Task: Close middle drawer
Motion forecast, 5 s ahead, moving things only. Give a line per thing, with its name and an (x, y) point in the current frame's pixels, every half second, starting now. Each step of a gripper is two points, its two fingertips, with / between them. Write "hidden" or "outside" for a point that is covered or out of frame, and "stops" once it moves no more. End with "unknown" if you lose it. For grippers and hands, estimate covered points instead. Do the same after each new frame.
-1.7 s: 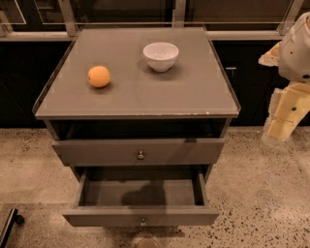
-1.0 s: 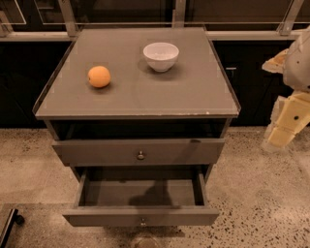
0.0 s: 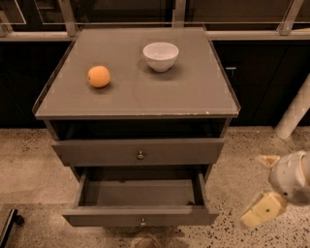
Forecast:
robot gripper: (257, 159)/(243, 224) (255, 164)/(242, 228) (252, 185)/(237, 239) (246, 208)/(231, 246) (234, 217)/(227, 242) (231, 220)/(227, 235) (227, 223)/(228, 228) (222, 220)/(223, 225) (216, 221)/(217, 225) (212, 220)/(213, 225) (207, 216)/(208, 220)

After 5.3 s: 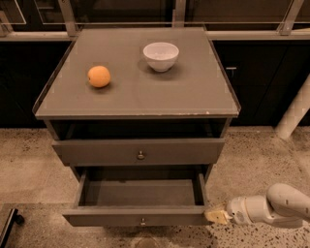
gray drawer with metal knob: (141, 197) (141, 194) (141, 193) (142, 188) (142, 183) (142, 179) (142, 177) stops
robot gripper: (205, 213)/(206, 217) (204, 211)/(205, 216) (202, 212)/(204, 217) (199, 207)/(201, 212) (196, 196)/(198, 201) (196, 188)/(198, 193) (196, 185)/(198, 189) (196, 183)/(198, 188) (195, 181)/(197, 186) (198, 181)/(200, 186) (206, 182)/(207, 186)

